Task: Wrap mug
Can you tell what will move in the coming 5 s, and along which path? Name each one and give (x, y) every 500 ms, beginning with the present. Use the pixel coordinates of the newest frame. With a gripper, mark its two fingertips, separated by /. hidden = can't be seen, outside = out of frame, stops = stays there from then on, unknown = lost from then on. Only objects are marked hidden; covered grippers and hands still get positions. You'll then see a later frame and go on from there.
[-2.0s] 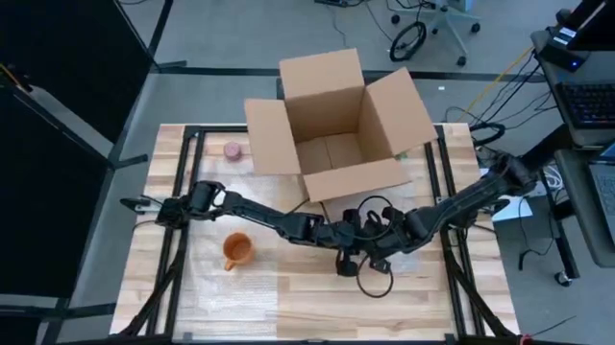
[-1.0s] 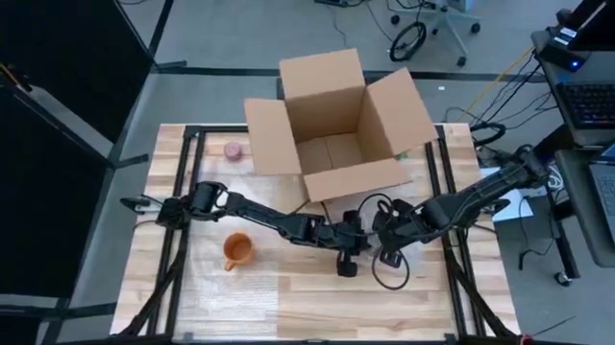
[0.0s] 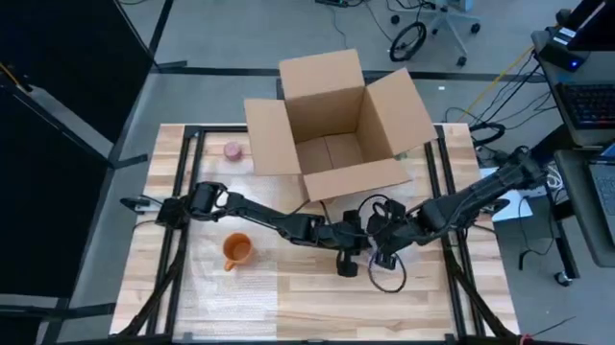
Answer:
left gripper: (371, 242)/(371, 246) (369, 245)/(369, 249) (370, 244)/(370, 248) (369, 244)/(368, 249) (369, 243)/(366, 250) (370, 241)/(365, 251) (370, 239)/(362, 252) (369, 238)/(357, 257) (359, 243)/(345, 265) (353, 246)/(340, 268) (356, 237)/(345, 259)
right gripper: (370, 236)/(372, 247) (361, 241)/(363, 246) (362, 242)/(364, 246) (362, 242)/(364, 246) (363, 243)/(365, 247) (364, 243)/(366, 247) (364, 244)/(366, 247) (363, 244)/(365, 248) (358, 247)/(359, 251) (353, 246)/(354, 250) (354, 234)/(355, 238)

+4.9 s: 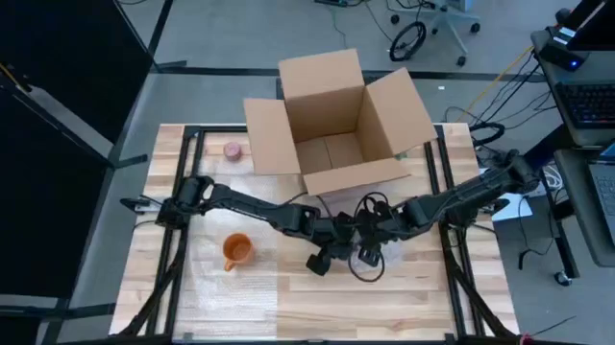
left gripper: (357, 238)/(345, 260) (355, 235)/(344, 257) (354, 233)/(343, 254) (353, 233)/(343, 251) (351, 235)/(345, 247) (350, 237)/(346, 245) stops
right gripper: (355, 235)/(356, 239) (352, 232)/(352, 236) (348, 229)/(349, 233) (349, 230)/(350, 233) (347, 231)/(348, 236) (351, 228)/(351, 238) (356, 223)/(355, 240) (358, 221)/(357, 241) (359, 221)/(357, 241) (360, 222)/(357, 242) (355, 222)/(352, 242)

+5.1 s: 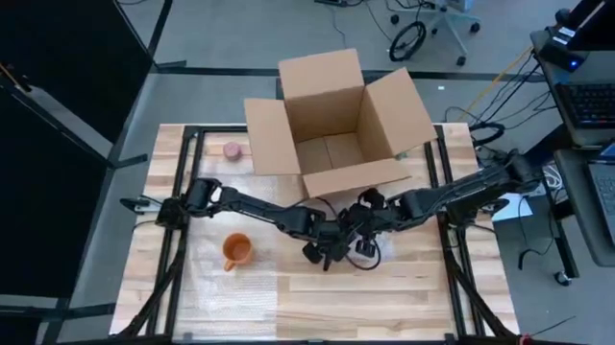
clear bubble wrap sheet: (360, 237) (357, 235) (349, 236) (346, 236) (345, 237) (345, 237) (348, 240) (352, 246) (353, 251) stops
left gripper: (350, 239)/(347, 242) (341, 240)/(338, 243) (332, 241)/(329, 244) (321, 234)/(318, 238) (315, 231)/(314, 235) (317, 229)/(317, 233) (322, 236)/(322, 240) (324, 248)/(323, 252) (321, 248)/(320, 252) stops
right gripper: (354, 222)/(351, 242) (349, 224)/(346, 242) (343, 226)/(341, 241) (337, 232)/(337, 239) (333, 233)/(333, 237) (332, 232)/(332, 237) (333, 237)/(333, 242) (339, 253)/(340, 257) (339, 258)/(340, 263) (336, 254)/(337, 260) (341, 249)/(342, 259)

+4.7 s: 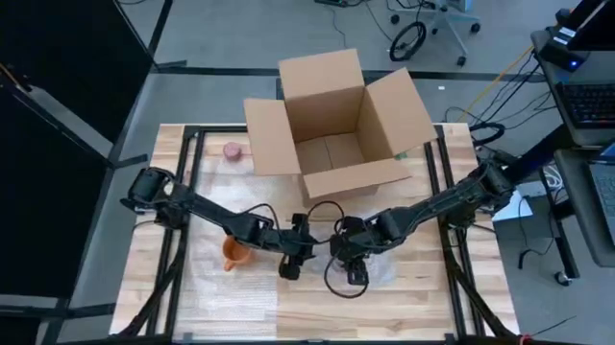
left gripper: (318, 244)/(317, 248) (320, 245)/(319, 249) (323, 246)/(322, 250) (327, 249)/(326, 253) (330, 251)/(329, 255) (335, 253)/(333, 257) stops
right gripper: (335, 252)/(336, 260) (344, 247)/(346, 259) (354, 241)/(357, 259) (348, 246)/(350, 262) (342, 251)/(344, 265) (337, 255)/(339, 267) (335, 256)/(336, 265) (336, 254)/(337, 265) (343, 247)/(344, 261) (357, 234)/(357, 245) (370, 221)/(369, 230)

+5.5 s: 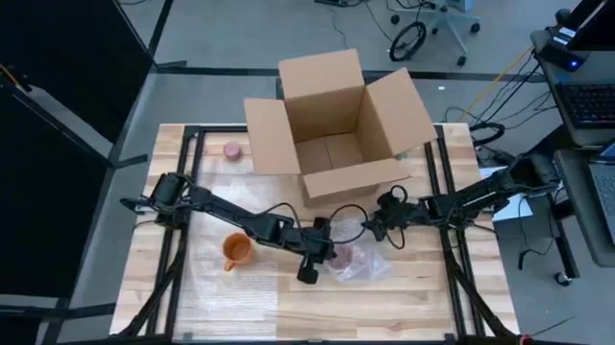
right gripper: (361, 222)/(362, 226) (352, 217)/(353, 219) (349, 213)/(350, 216) (347, 223)/(347, 227) (342, 242)/(344, 246) (345, 249)/(348, 256) (346, 247)/(350, 257) (341, 245)/(345, 258) (335, 248)/(336, 261) (336, 252)/(337, 261) (340, 250)/(341, 256)

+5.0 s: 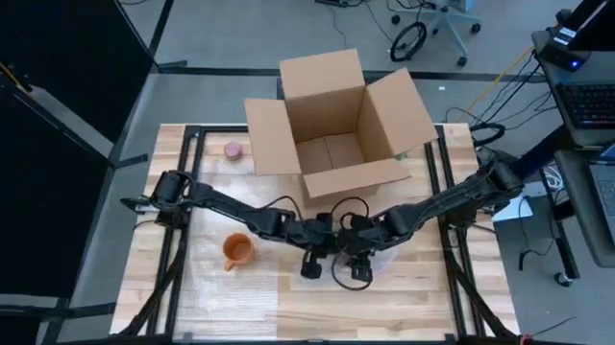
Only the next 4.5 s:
pink mug: (342, 251) (343, 252) (344, 253) (342, 255) (338, 255) (335, 254) (333, 253) stops
clear bubble wrap sheet: (349, 252) (343, 259) (343, 261) (338, 263) (332, 263) (326, 260) (321, 259) (317, 258) (313, 255) (312, 253)
left gripper: (340, 247)/(339, 251) (334, 248)/(333, 252) (334, 248)/(333, 252) (334, 249)/(333, 253) (335, 250)/(333, 255) (335, 252)/(332, 257) (337, 250)/(332, 260) (337, 242)/(331, 258) (320, 228)/(315, 245) (294, 219)/(292, 235)
right gripper: (340, 250)/(341, 256) (344, 244)/(345, 251) (357, 241)/(357, 260) (357, 248)/(354, 266) (349, 253)/(348, 269) (347, 256)/(347, 270) stops

